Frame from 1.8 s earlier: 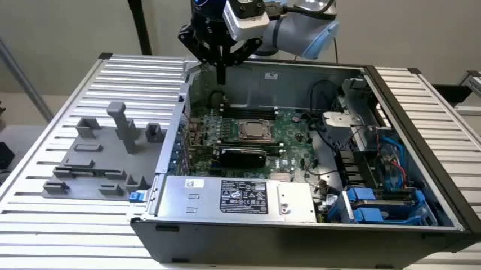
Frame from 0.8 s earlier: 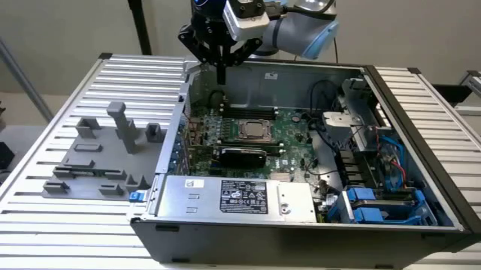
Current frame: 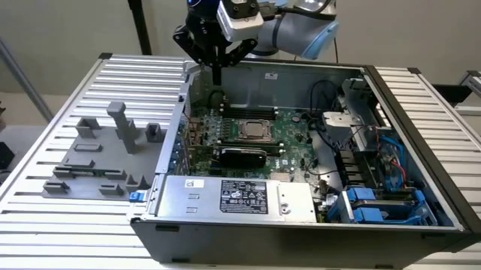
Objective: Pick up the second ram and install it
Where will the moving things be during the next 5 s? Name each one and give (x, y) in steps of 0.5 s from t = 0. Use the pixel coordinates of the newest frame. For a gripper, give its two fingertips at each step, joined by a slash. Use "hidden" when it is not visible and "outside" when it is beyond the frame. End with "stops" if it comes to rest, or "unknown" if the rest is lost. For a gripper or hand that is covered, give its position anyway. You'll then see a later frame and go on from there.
gripper: (216, 84)/(216, 84) (203, 86)/(203, 86) (190, 87)/(190, 87) (176, 88)/(176, 88) (163, 88)/(163, 88) (149, 89)/(149, 89) (136, 91)/(136, 91) (124, 94)/(124, 94) (111, 97)/(111, 97) (99, 101)/(99, 101) (88, 105)/(88, 105)

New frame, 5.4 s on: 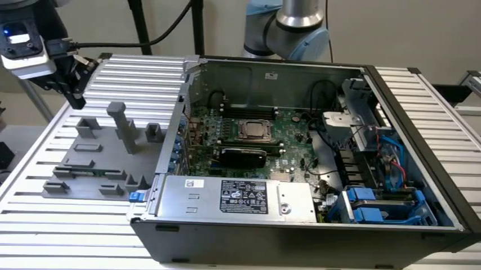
gripper: (80, 108)/(80, 108) (77, 112)/(77, 112) (75, 118)/(75, 118) (73, 120)/(73, 120) (73, 120)/(73, 120) (73, 120)/(73, 120) stops

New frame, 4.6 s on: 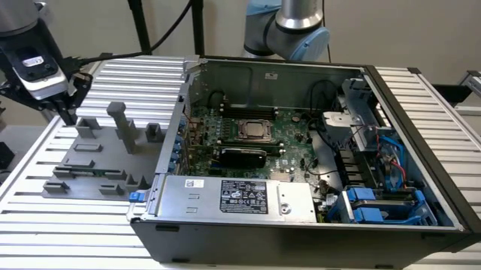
gripper: (74, 123)/(74, 123) (74, 124)/(74, 124) (75, 126)/(75, 126) (75, 127)/(75, 127) (76, 129)/(76, 129) (76, 130)/(76, 130) (76, 132)/(76, 132) (77, 133)/(77, 133) (77, 135)/(77, 135) stops

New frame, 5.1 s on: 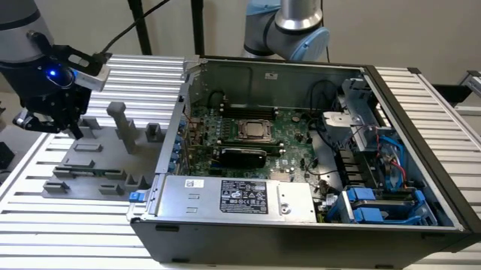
gripper: (78, 138)/(78, 138) (78, 139)/(78, 139) (79, 140)/(79, 140) (82, 141)/(82, 141) (82, 144)/(82, 144) (83, 147)/(83, 147) (83, 150)/(83, 150) (92, 135)/(68, 169) (94, 139)/(70, 172) stops

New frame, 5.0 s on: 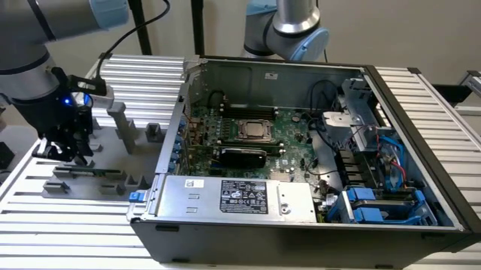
gripper: (95, 141)/(72, 174) (96, 143)/(73, 176) (97, 145)/(75, 178) (98, 146)/(75, 179) (99, 148)/(77, 181) (100, 149)/(79, 182) (100, 151)/(80, 184) (101, 152)/(81, 185) (101, 153)/(82, 186) (95, 172)/(95, 172) (94, 172)/(94, 172)

